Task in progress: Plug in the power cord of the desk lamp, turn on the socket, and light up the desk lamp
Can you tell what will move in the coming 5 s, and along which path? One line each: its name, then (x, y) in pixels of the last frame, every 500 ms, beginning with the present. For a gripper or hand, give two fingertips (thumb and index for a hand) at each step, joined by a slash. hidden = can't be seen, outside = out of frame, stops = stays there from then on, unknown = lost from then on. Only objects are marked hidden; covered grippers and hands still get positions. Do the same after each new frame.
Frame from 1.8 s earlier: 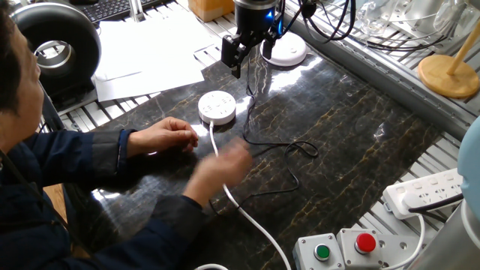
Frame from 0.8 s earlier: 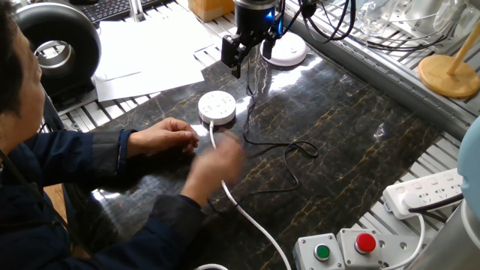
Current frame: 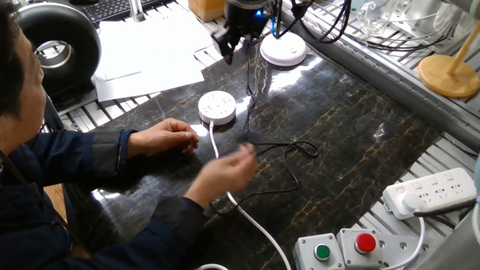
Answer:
black power plug: (247, 138) (229, 133) (224, 133) (221, 132) (207, 124) (200, 120) (217, 128) (226, 131) (220, 130) (217, 129) (221, 124)
hand on the left: (191, 136)/(198, 140) (191, 137)/(198, 140) (192, 137)/(198, 140) (192, 137)/(199, 140) (198, 135)/(198, 124) (193, 132)/(197, 116) (190, 135)/(198, 127) (193, 140)/(199, 139) (193, 145)/(199, 144) (194, 149)/(199, 148) (195, 145)/(201, 144)
hand on the right: (245, 149)/(251, 146) (229, 138)/(236, 137) (225, 137)/(233, 135) (222, 137)/(230, 133) (212, 135)/(220, 134) (199, 135)/(206, 133) (203, 135)/(211, 132) (213, 135)/(222, 132) (219, 131)/(227, 128) (228, 123)/(235, 122) (235, 121)/(242, 120)
gripper: (235, 58)/(236, 58) (227, 51)/(227, 51) (226, 64)/(226, 64) (225, 76)/(226, 76) (226, 78)/(226, 78) (227, 72)/(227, 72) (233, 66)/(233, 66) (239, 65)/(239, 64) (235, 73)/(235, 73) (221, 103)/(221, 103) (219, 114)/(225, 107)

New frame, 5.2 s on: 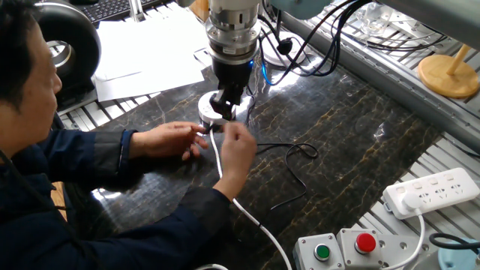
black power plug: (208, 128) (189, 120) (215, 128) (237, 126) (233, 118) (228, 112) (223, 107) (221, 105) stops
hand on the left: (194, 131)/(205, 130) (186, 122)/(190, 114) (193, 129)/(206, 127) (195, 135)/(203, 137) (194, 145)/(203, 146) (194, 147)/(203, 148) (194, 147)/(203, 149) (194, 147)/(203, 149) (194, 147)/(203, 149) (194, 147)/(203, 149) (193, 149)/(199, 151)
hand on the right: (227, 127)/(233, 124) (203, 125)/(205, 122) (227, 133)/(225, 130) (246, 129)/(247, 126) (244, 119)/(249, 117) (240, 112)/(245, 109) (236, 106)/(240, 103) (235, 106)/(239, 102) (234, 105)/(239, 101) (233, 105)/(238, 101) (227, 109)/(234, 107)
gripper: (224, 118)/(236, 102) (228, 118)/(240, 102) (228, 119)/(239, 104) (224, 122)/(236, 106) (221, 119)/(233, 103) (216, 118)/(229, 104) (212, 117)/(224, 106) (211, 116)/(222, 107) (211, 116)/(220, 108) (215, 112)/(215, 111) (216, 110)/(217, 110)

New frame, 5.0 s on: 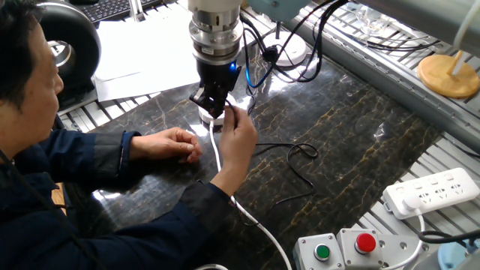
black power plug: (218, 105) (217, 101) (214, 96) (211, 92) (215, 81) (213, 76) (211, 83) (211, 89) (213, 90) (218, 89) (225, 90)
round white power socket: (217, 107) (217, 107) (213, 115) (209, 122) (216, 108) (212, 113) (211, 111) (217, 96) (216, 101) (215, 105) (214, 105)
hand on the left: (193, 149)/(199, 151) (189, 157)/(192, 151) (186, 149)/(190, 146) (184, 141)/(187, 142) (186, 143)/(189, 142) (186, 145)/(190, 143) (185, 142)/(187, 140) (185, 141)/(188, 140) (187, 143)/(189, 140) (191, 132)/(192, 124) (194, 146)/(209, 132)
hand on the right: (227, 109)/(234, 107) (236, 146)/(244, 143) (211, 154)/(220, 154) (186, 161)/(196, 164) (200, 152)/(209, 154) (200, 158)/(211, 160) (185, 155)/(197, 156) (211, 143)/(223, 146) (221, 146)/(233, 149) (227, 148)/(239, 150) (219, 147)/(233, 148)
gripper: (216, 111)/(216, 110) (217, 105)/(217, 105) (214, 101)/(214, 100) (210, 97)/(211, 97) (214, 84)/(214, 84) (213, 80)/(213, 79) (210, 87)/(210, 87) (210, 93)/(211, 93) (212, 94)/(212, 94) (217, 93)/(218, 93) (225, 94)/(226, 94)

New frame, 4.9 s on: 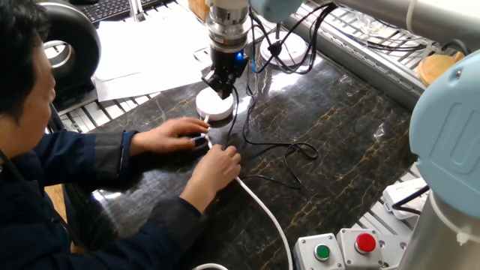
black power plug: (224, 89) (229, 93) (226, 95) (224, 97) (223, 99) stops
hand on the left: (194, 144)/(209, 130) (194, 154)/(213, 136) (195, 156)/(214, 138) (195, 157)/(215, 139) (195, 157)/(215, 140) (196, 156)/(215, 139) (196, 154)/(213, 137) (196, 153)/(212, 137) (196, 151)/(209, 140) (196, 148)/(205, 143) (196, 147)/(203, 145)
hand on the right: (217, 146)/(231, 148) (228, 149)/(241, 151) (230, 149)/(243, 153) (231, 150)/(244, 154) (231, 150)/(244, 154) (229, 149)/(242, 154) (224, 151)/(237, 155) stops
gripper: (223, 93)/(223, 93) (230, 97)/(230, 97) (227, 99)/(227, 99) (222, 102)/(222, 102) stops

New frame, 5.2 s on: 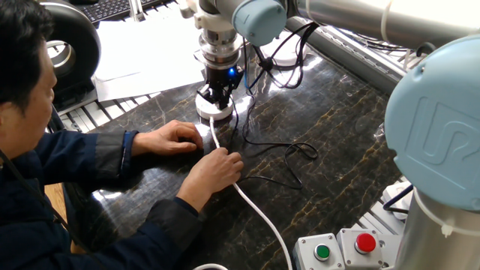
gripper: (214, 108)/(228, 99) (211, 101)/(223, 92) (217, 95)/(217, 95) (213, 96)/(214, 96) (211, 97)/(212, 97) (212, 98)/(212, 98) (211, 100)/(211, 100) (213, 101)/(214, 101) (215, 99)/(216, 99) (213, 97)/(213, 97) (211, 97)/(211, 97)

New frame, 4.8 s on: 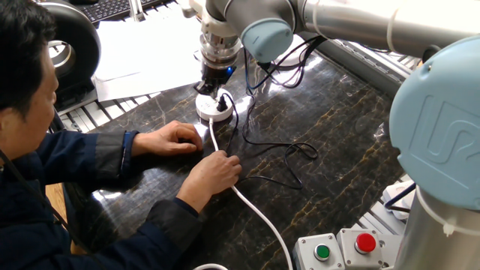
gripper: (212, 96)/(212, 95) (210, 99)/(211, 98) (211, 99)/(212, 99) (214, 97)/(214, 97) (215, 99)/(215, 98) (214, 95)/(215, 95) (211, 96)/(211, 96) (211, 98)/(211, 98) (211, 100)/(211, 100) (206, 109)/(206, 108) (205, 99)/(205, 98)

